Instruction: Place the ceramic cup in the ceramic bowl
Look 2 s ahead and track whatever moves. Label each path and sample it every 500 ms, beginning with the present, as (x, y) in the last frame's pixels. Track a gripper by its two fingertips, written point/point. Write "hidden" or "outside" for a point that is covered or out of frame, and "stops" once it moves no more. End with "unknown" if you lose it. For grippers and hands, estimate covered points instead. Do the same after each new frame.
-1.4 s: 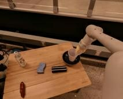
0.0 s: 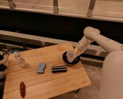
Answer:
robot's right gripper: (75, 56)/(77, 56) (75, 56)/(76, 56) (75, 56)/(77, 57) (74, 56)/(78, 57) (74, 57)/(78, 57)

